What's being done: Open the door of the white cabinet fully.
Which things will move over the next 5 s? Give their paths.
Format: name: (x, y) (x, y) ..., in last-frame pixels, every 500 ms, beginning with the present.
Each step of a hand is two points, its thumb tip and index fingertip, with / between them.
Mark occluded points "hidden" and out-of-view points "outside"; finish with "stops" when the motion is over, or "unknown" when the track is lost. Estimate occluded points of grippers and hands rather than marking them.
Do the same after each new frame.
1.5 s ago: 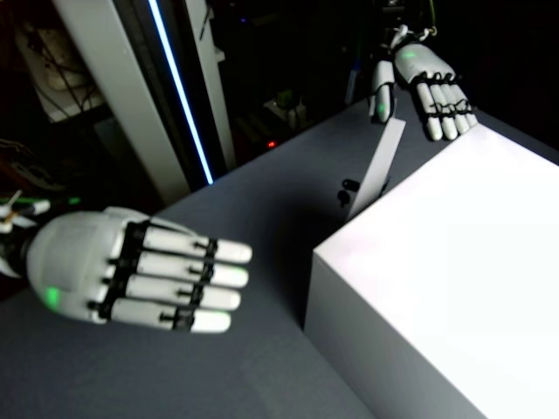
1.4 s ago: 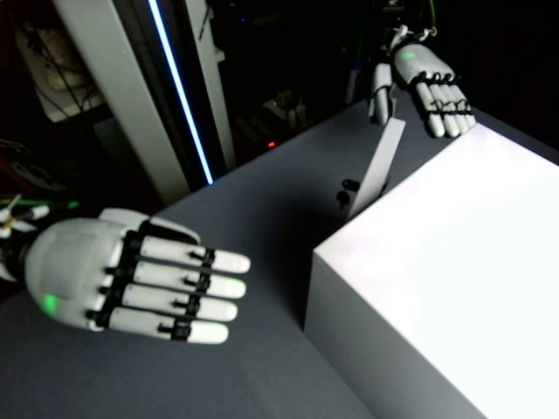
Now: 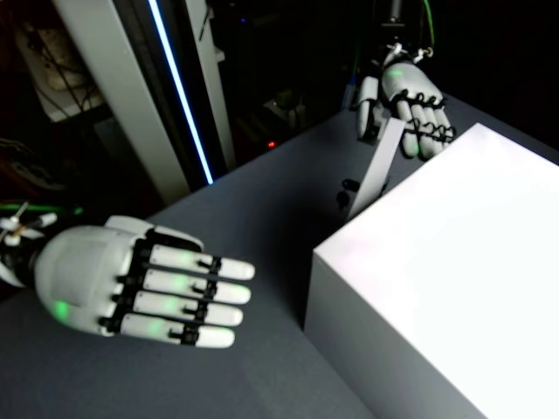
white cabinet door: (363, 211) (355, 209) (341, 207) (328, 207) (315, 208) (296, 214) (282, 219) (274, 223) (266, 228) stops
right robot hand: (362, 139)/(411, 156) (350, 138)/(391, 159) (338, 143)/(369, 166) (330, 149)/(355, 177) (319, 155)/(339, 183) (301, 161)/(313, 187) (286, 165)/(291, 186) (275, 168)/(275, 182) (265, 170)/(259, 177) (315, 154)/(311, 179) (358, 131)/(387, 143)

